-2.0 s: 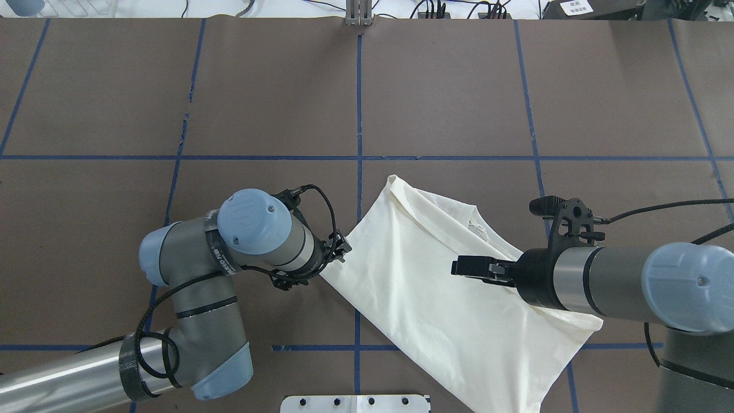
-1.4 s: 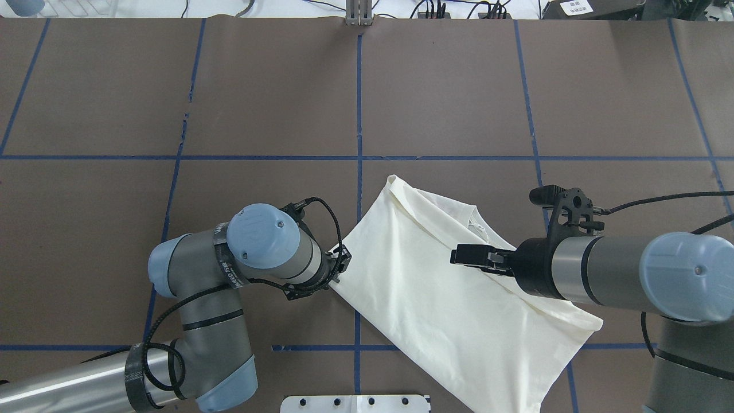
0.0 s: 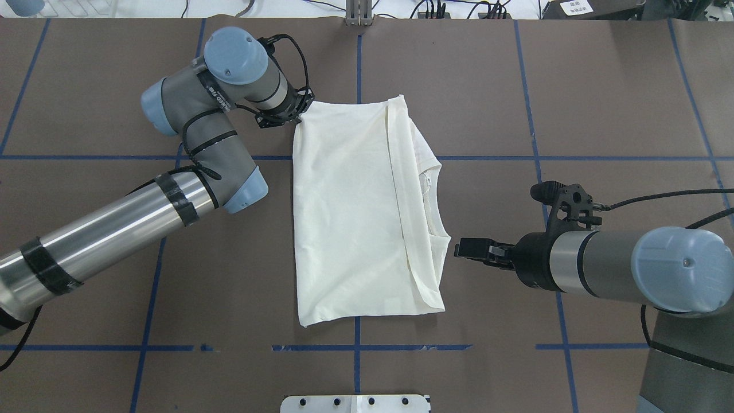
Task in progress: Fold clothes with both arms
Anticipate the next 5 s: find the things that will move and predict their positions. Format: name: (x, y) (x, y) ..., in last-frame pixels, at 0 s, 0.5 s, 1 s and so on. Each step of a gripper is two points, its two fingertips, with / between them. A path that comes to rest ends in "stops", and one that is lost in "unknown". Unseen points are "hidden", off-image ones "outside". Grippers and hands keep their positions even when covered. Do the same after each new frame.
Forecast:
robot's left gripper: (297, 120)/(298, 120) (305, 103)/(306, 102) (271, 101)/(306, 91) (239, 112)/(283, 104) (228, 131)/(274, 122) (229, 133)/(275, 124) (232, 136)/(278, 127) (235, 139)/(281, 130) (236, 139)/(282, 130) (236, 140)/(282, 131) (243, 161)/(288, 149)
robot's right gripper: (457, 250)/(499, 261) (454, 245)/(495, 257) (432, 242)/(476, 251) (404, 257)/(450, 259) (391, 280)/(435, 281) (400, 290)/(444, 289) (417, 285)/(461, 282) (455, 279)/(500, 275) (450, 247)/(496, 243) (422, 195)/(465, 191) (412, 189)/(456, 186)

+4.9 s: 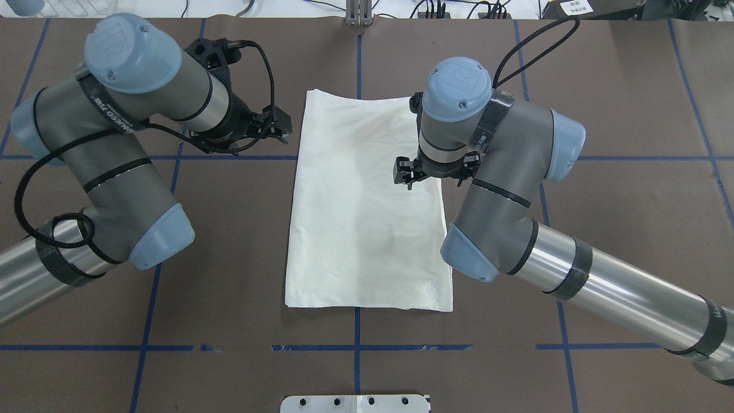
robot's left gripper: (240, 152)/(285, 142) (275, 238)/(314, 215) (286, 295)/(321, 269) (278, 305)/(313, 279) (288, 300)/(307, 286) (305, 300)/(306, 300) (311, 311)/(312, 311) stops
robot's right gripper: (412, 186)/(456, 183) (423, 206)/(470, 206) (421, 209)/(469, 211) (418, 208)/(466, 211) (418, 208)/(466, 211) (417, 212)/(465, 216) (388, 255)/(433, 269) (386, 281)/(427, 305) (407, 293)/(446, 318) (412, 308)/(451, 332) (413, 300)/(452, 324)

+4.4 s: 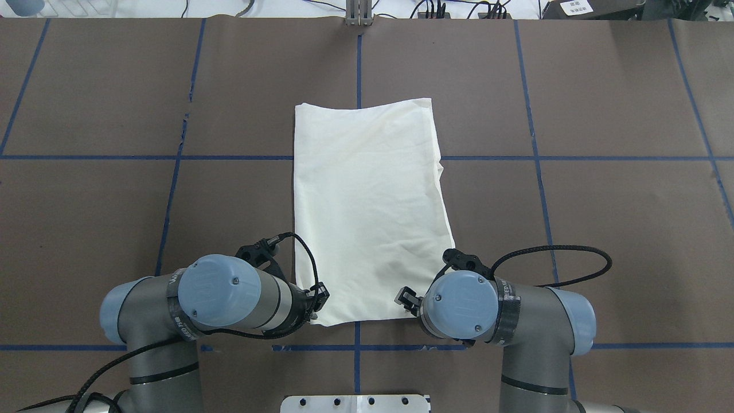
white T-shirt: (373, 213) (373, 213) (373, 213) (373, 213) (373, 214) (373, 215) (368, 222) (361, 232) (356, 227) (355, 200) (350, 185)
robot's left gripper: (312, 314)/(313, 314) (313, 314)/(314, 313) (312, 314)/(313, 313) (314, 314)/(315, 313) (312, 314)/(313, 314) (313, 314)/(314, 314) (312, 354)/(313, 353) (311, 365)/(312, 364) (293, 246)/(293, 246) (286, 176)/(287, 175) (281, 151)/(282, 150)
robot's right gripper: (412, 306)/(451, 331) (413, 303)/(452, 327) (414, 297)/(452, 321) (416, 300)/(451, 322) (429, 311)/(432, 313) (424, 308)/(425, 309) (427, 329)/(428, 330) (421, 325)/(422, 325) (411, 220)/(412, 220) (389, 145)/(390, 145) (391, 134)/(393, 135)

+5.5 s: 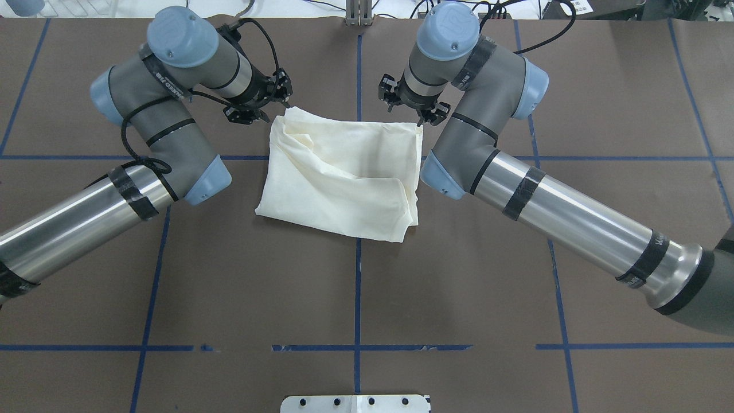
white T-shirt: (343, 176) (343, 176) (343, 176) (343, 176) (343, 176) (343, 176) (343, 174) (346, 168) (360, 160) stops
robot's left gripper: (268, 116)/(285, 105) (237, 93)/(271, 67) (229, 97)/(264, 73) (228, 98)/(263, 73) (228, 97)/(263, 73) (227, 98)/(263, 73) (228, 98)/(263, 74) (229, 98)/(264, 74) (229, 98)/(264, 74) (228, 98)/(264, 74) (132, 75)/(172, 65)
robot's right gripper: (393, 110)/(417, 122) (385, 104)/(423, 119) (375, 142)/(415, 153) (365, 171)/(403, 179) (379, 178)/(395, 181) (380, 178)/(394, 181) (382, 171)/(383, 171) (401, 131)/(402, 132) (415, 125)/(421, 127) (413, 101)/(445, 113) (518, 77)/(562, 81)

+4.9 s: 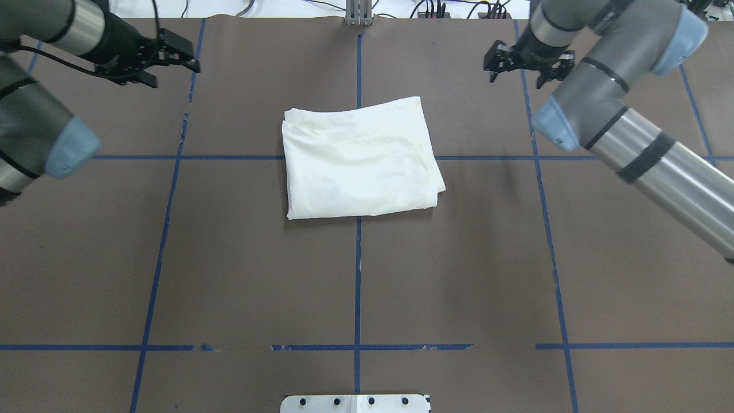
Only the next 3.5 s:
robot's left gripper: (156, 82)/(195, 69) outside/(1, 61) outside outside outside outside stops
robot's right gripper: (494, 80)/(537, 85) (689, 89)/outside outside outside outside outside outside outside

